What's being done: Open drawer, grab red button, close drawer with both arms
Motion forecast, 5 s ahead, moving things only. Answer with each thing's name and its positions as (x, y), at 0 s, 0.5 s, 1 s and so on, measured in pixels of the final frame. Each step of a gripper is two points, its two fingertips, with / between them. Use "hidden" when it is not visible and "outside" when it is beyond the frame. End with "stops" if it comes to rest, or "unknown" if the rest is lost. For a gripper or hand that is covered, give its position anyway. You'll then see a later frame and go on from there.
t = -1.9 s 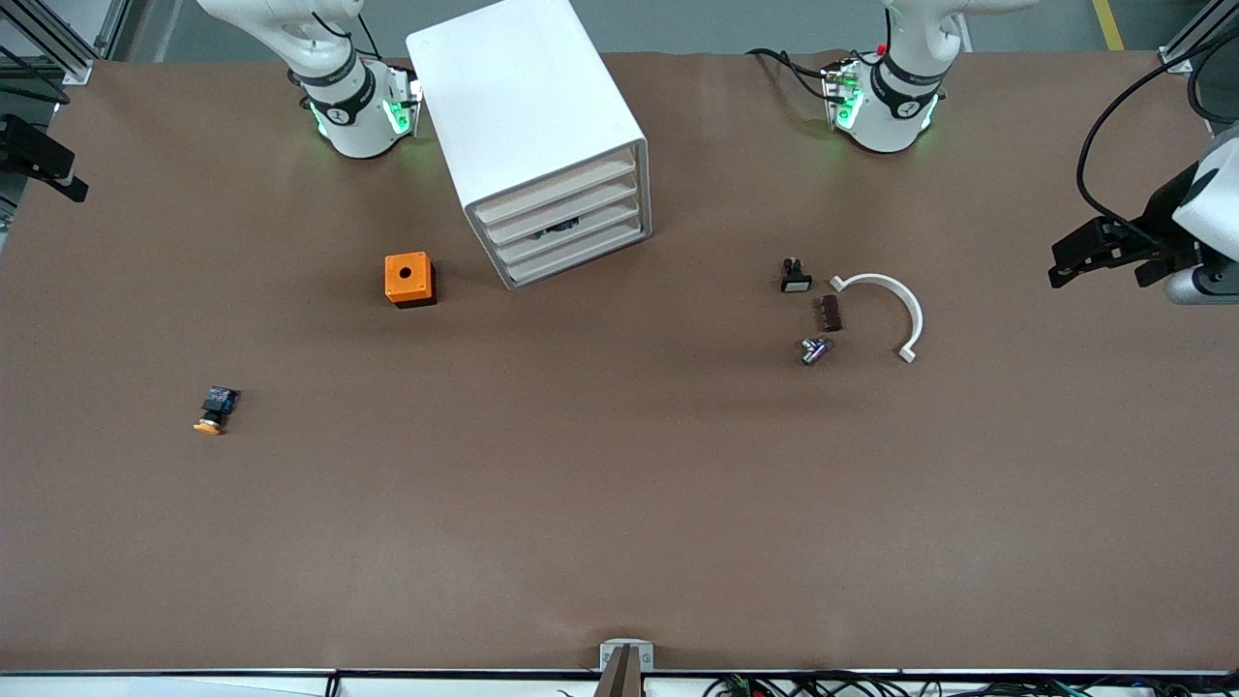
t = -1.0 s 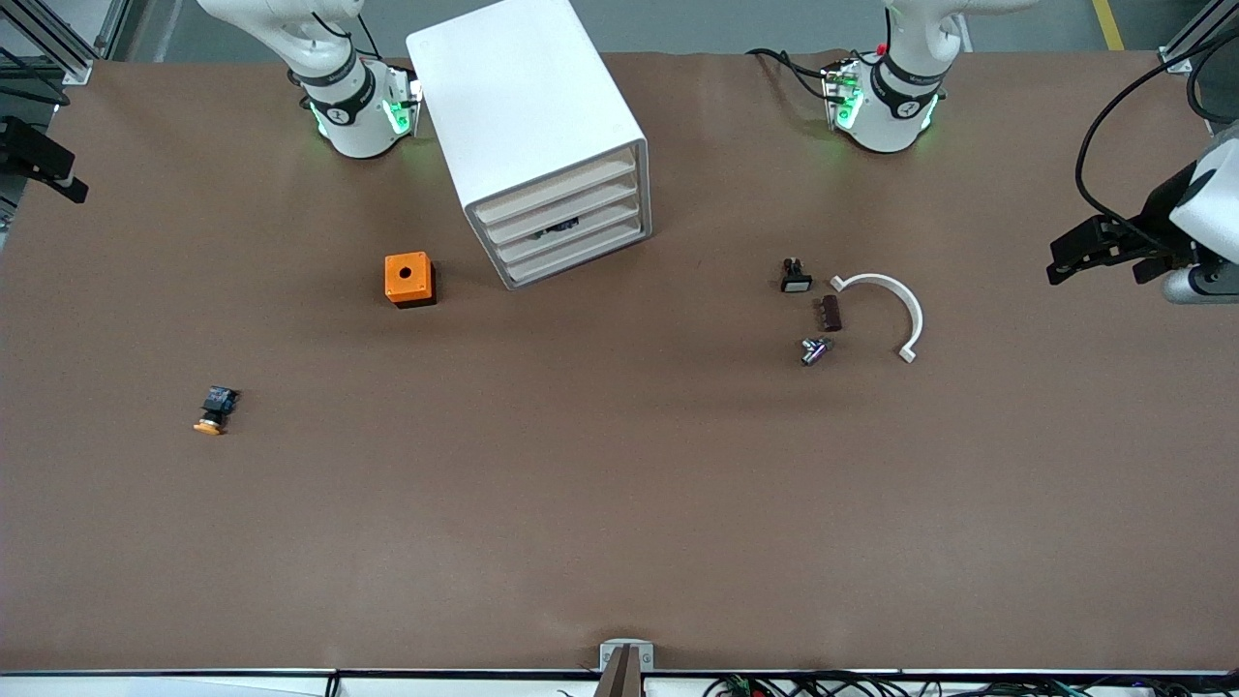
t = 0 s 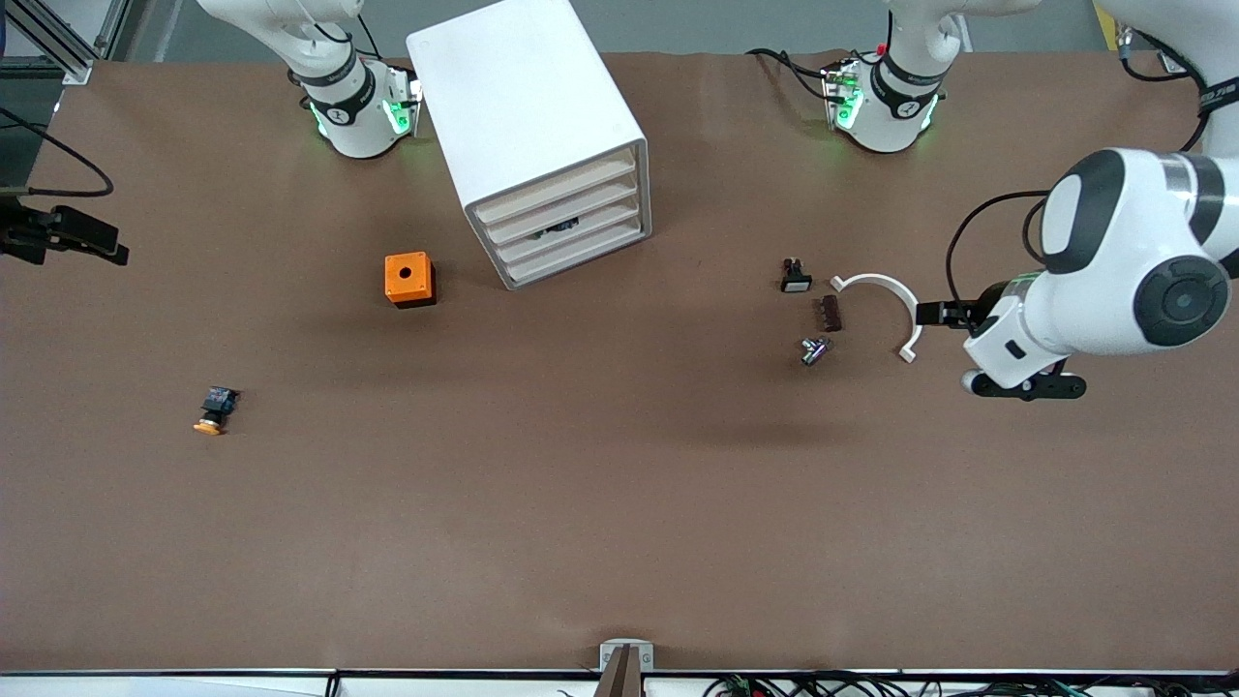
robot's left gripper: (924, 317)/(988, 317) (893, 324)/(954, 318) (830, 330)/(888, 312) (755, 327)/(802, 293) (686, 315)/(717, 267) (647, 286)/(663, 235) (634, 267)/(640, 222) (636, 252)/(636, 213) (626, 219)/(626, 196) (616, 199)/(616, 176) (614, 190)/(614, 178)
robot's right gripper: (47, 258)/(124, 258) (53, 284)/(127, 287) (46, 287)/(120, 291) (47, 287)/(122, 291) (45, 287)/(120, 291) (44, 287)/(120, 291) (50, 283)/(124, 292) (60, 278)/(131, 291) (69, 274)/(138, 290) (90, 272)/(157, 293) (156, 268)/(219, 300)

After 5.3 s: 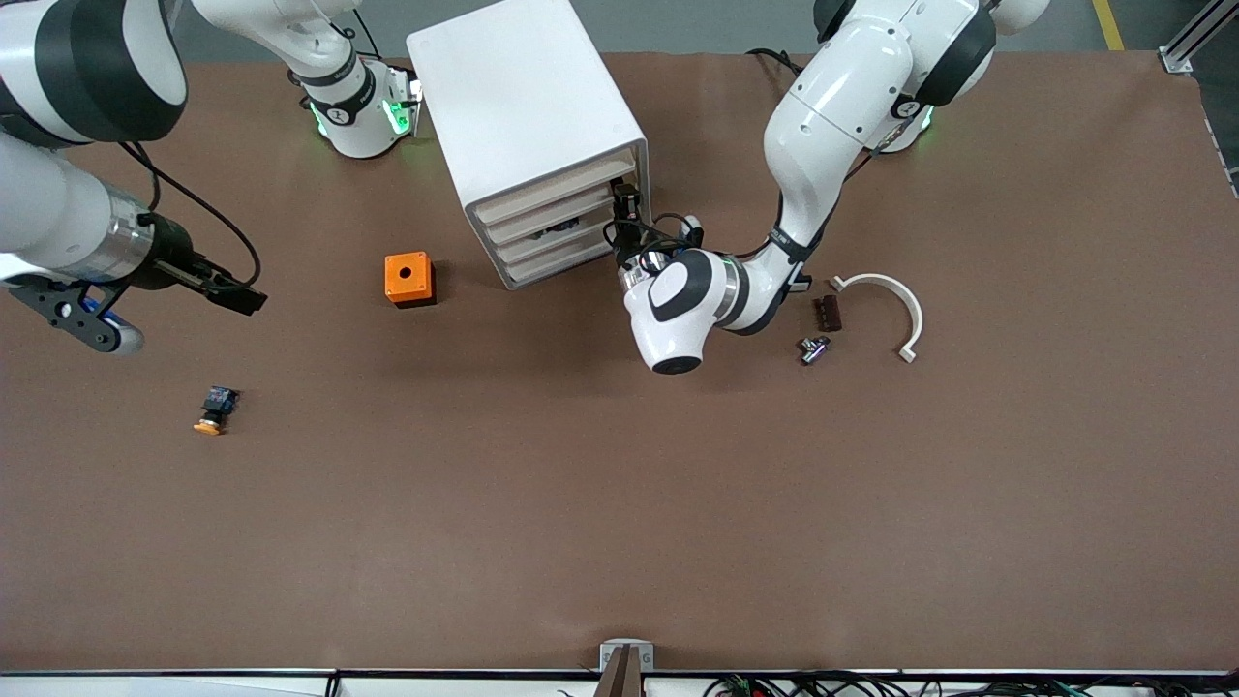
white drawer: (550, 168) (550, 168) (560, 192) (567, 213) (576, 230) stops
red push button: hidden hidden (569, 209) (577, 232) (585, 250) stops
robot's left gripper: (613, 186)/(614, 178) (614, 183)/(614, 179) (626, 208)/(627, 202) (637, 235)/(637, 227) (645, 257)/(646, 249) (648, 268)/(650, 255) (661, 303)/(669, 263) (679, 341)/(703, 292) (704, 362)/(739, 318) (709, 400)/(746, 358) (715, 419)/(755, 381)
robot's right gripper: (202, 264)/(259, 300) (231, 265)/(285, 304) (242, 266)/(295, 306) (283, 269)/(333, 309) (377, 256)/(421, 299) (484, 219)/(521, 263) (555, 219)/(586, 263) (578, 226)/(606, 269) (581, 228)/(609, 271) stops

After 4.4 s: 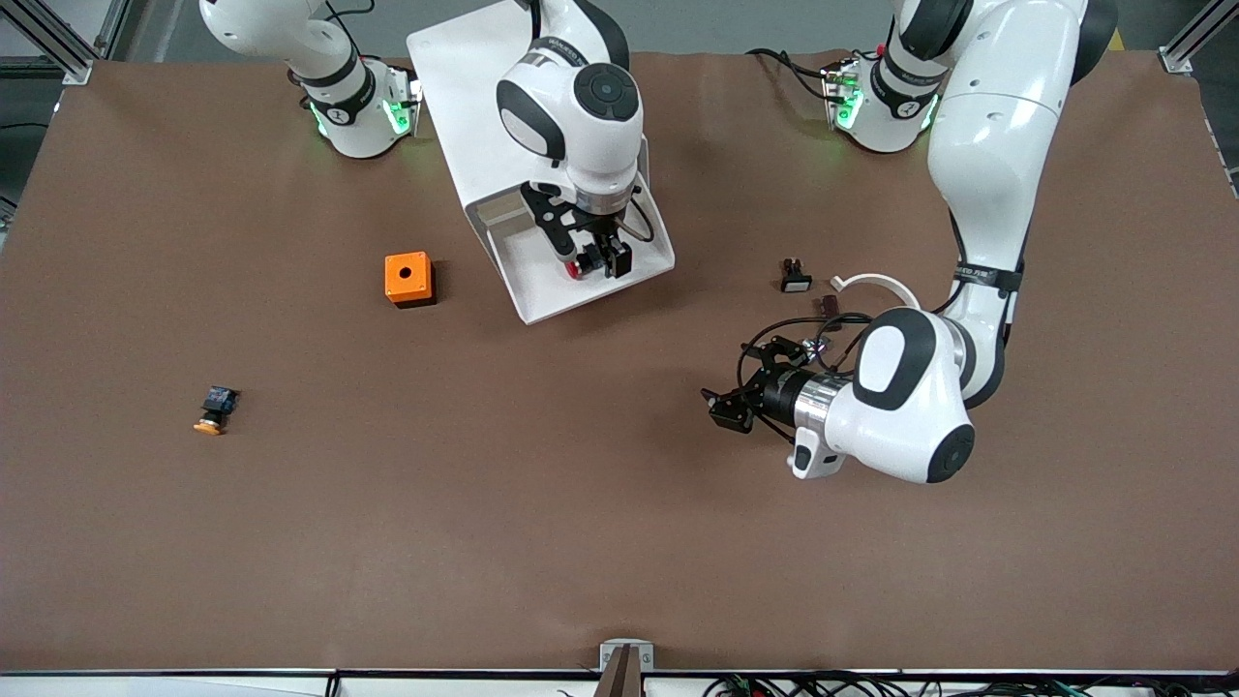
white drawer: (579, 238) (579, 238) (579, 238) (579, 238) (579, 238) (579, 238) (579, 238) (579, 238) (579, 238) (577, 235) (566, 210)
red push button: (589, 257) (589, 257) (589, 257) (585, 259) (541, 277) (379, 360) (287, 409) (271, 412) (262, 409) (266, 408) (271, 405)
robot's left gripper: (705, 392)/(741, 350) (714, 416)/(753, 376) (709, 420)/(752, 384) (688, 406)/(737, 376) (685, 403)/(736, 375) (680, 399)/(731, 372) (647, 383)/(695, 353) (617, 358)/(665, 330) (599, 334)/(648, 311) (581, 312)/(630, 291) (559, 284)/(609, 267)
robot's right gripper: (583, 229)/(610, 272) (586, 230)/(613, 272) (590, 234)/(613, 269) (597, 244)/(609, 262) (557, 250)/(575, 270) (379, 327)/(405, 340) (285, 386)/(309, 393) (256, 392)/(279, 395) (254, 393)/(276, 396) (256, 392)/(280, 396) (231, 383)/(282, 390)

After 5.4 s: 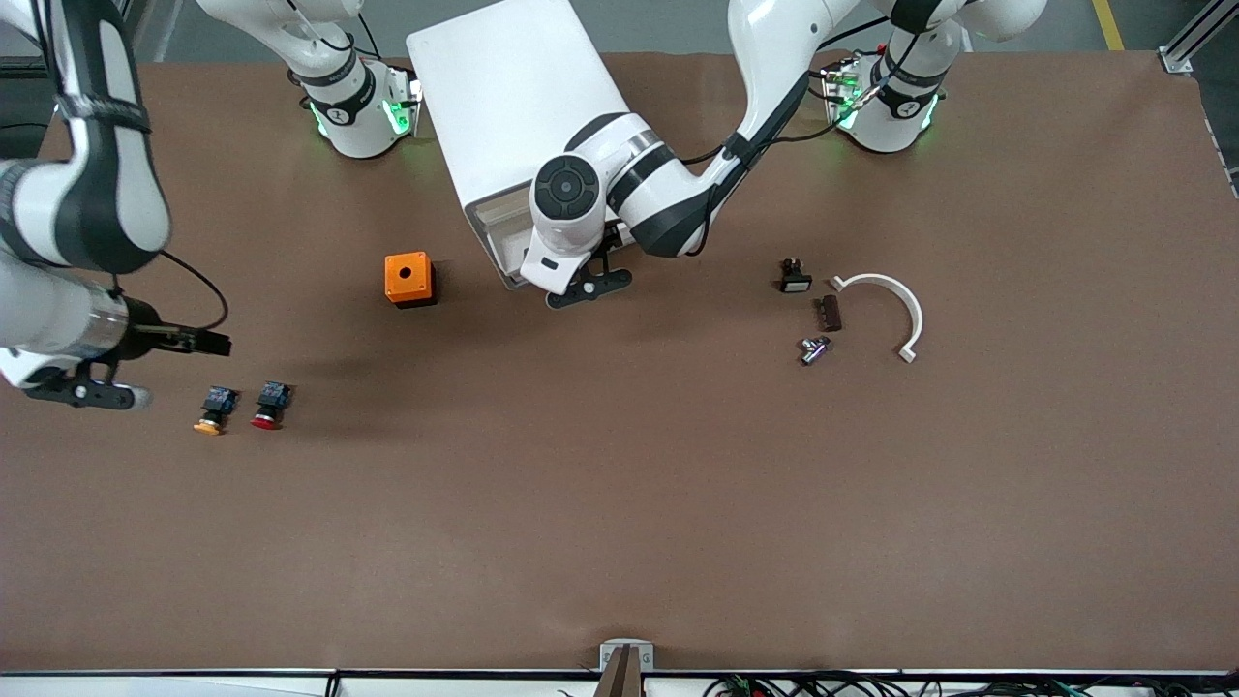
white drawer: (560, 192) (554, 176) stops
robot's left gripper: (547, 266)/(597, 249) (536, 250)/(585, 232) (544, 247)/(591, 228) (539, 242)/(586, 222) (536, 240)/(583, 219) (536, 240)/(583, 219) (549, 270)/(595, 245) (572, 302)/(618, 272) (617, 341)/(660, 305) (684, 378)/(724, 339) (734, 400)/(774, 360)
robot's right gripper: (163, 339)/(224, 347) (85, 297)/(158, 306) (36, 278)/(115, 288) (31, 276)/(112, 286) (13, 241)/(97, 252) (40, 202)/(118, 211) (34, 188)/(112, 197) (32, 183)/(110, 192) (30, 182)/(107, 192) (31, 183)/(111, 191) (23, 176)/(102, 185)

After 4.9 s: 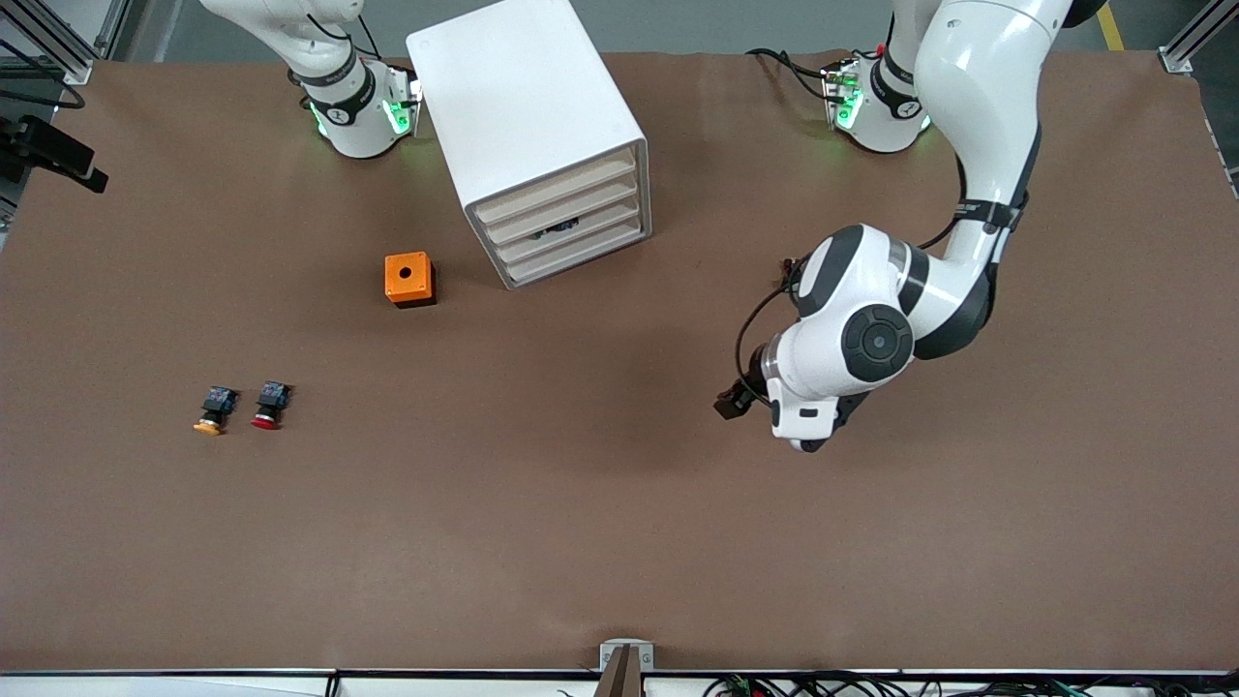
robot's left gripper: (722, 398)/(761, 358) (797, 379)/(851, 348) (926, 318)/(994, 307) (989, 271)/(1059, 266) (996, 259)/(1065, 257) (1005, 247)/(1075, 245) (1032, 224)/(1109, 223) (1044, 229)/(1124, 228) stops
robot's right gripper: (24, 176)/(103, 185) (9, 177)/(92, 185) (3, 187)/(88, 194) outside/(84, 195) (1, 193)/(85, 196) stops

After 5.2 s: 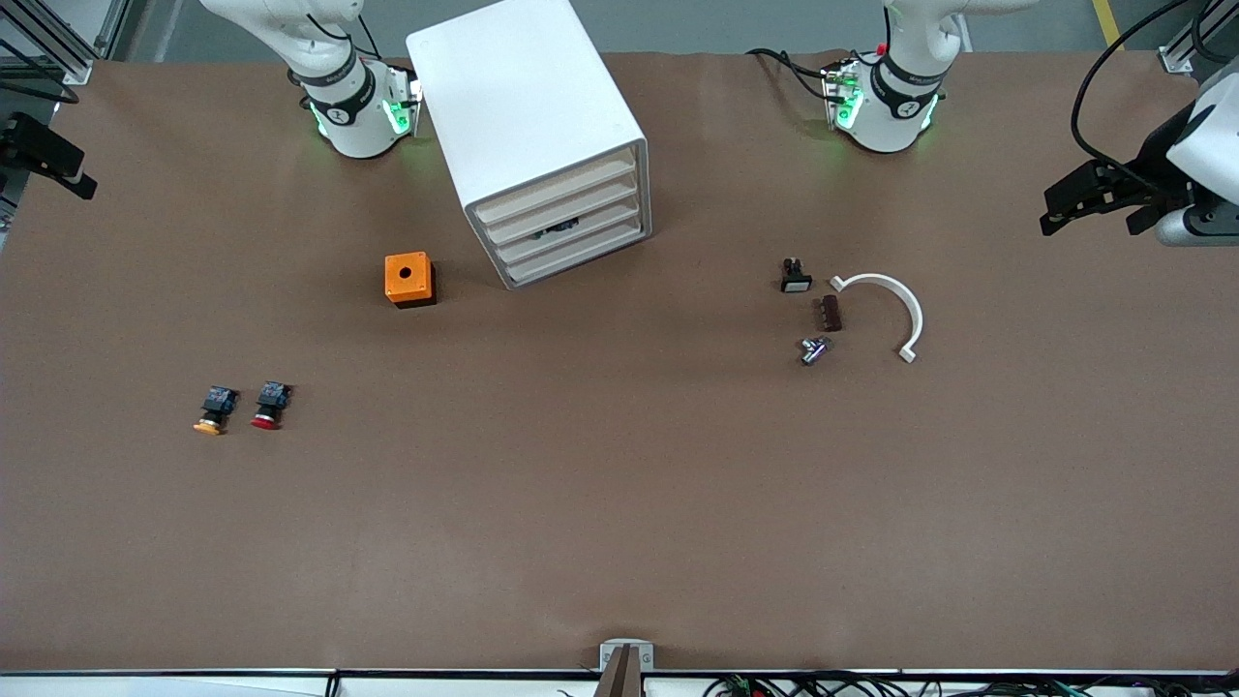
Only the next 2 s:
robot's left gripper: (1045, 229)/(1124, 228) (1049, 239)/(1130, 238) (1055, 260)/(1137, 258) stops

